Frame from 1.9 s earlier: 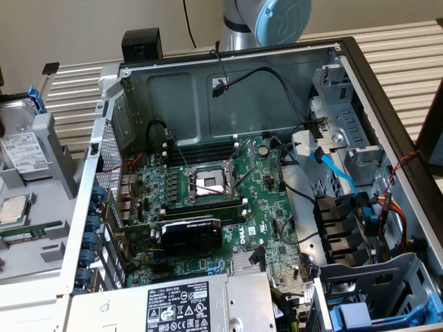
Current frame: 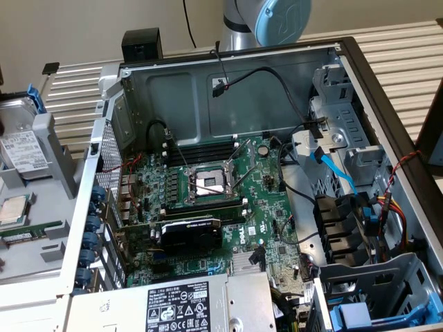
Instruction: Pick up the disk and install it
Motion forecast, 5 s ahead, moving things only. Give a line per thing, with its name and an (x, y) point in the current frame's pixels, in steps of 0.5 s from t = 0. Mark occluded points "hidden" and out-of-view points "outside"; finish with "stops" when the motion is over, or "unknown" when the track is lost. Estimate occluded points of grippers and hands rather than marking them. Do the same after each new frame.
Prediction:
hard disk in blue caddy: (19, 136) (18, 133) (17, 130) (16, 126) (15, 122) (12, 115) (9, 105) (6, 93) (4, 78) (2, 64) (2, 52)

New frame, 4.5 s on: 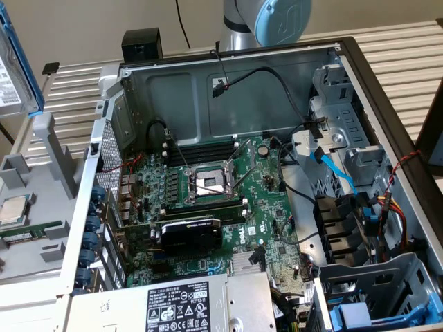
hard disk in blue caddy: (2, 64) (2, 52) (2, 39) (4, 27) (8, 17) (15, 11) (23, 8) (31, 6) (40, 3) (52, 2) (61, 1)

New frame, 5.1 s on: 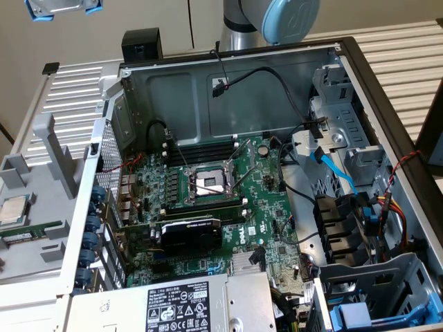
hard disk in blue caddy: (62, 1) (64, 1) (74, 1) (85, 0) (96, 0) (100, 1) (104, 1) (109, 1) (119, 1) (127, 1) (134, 1)

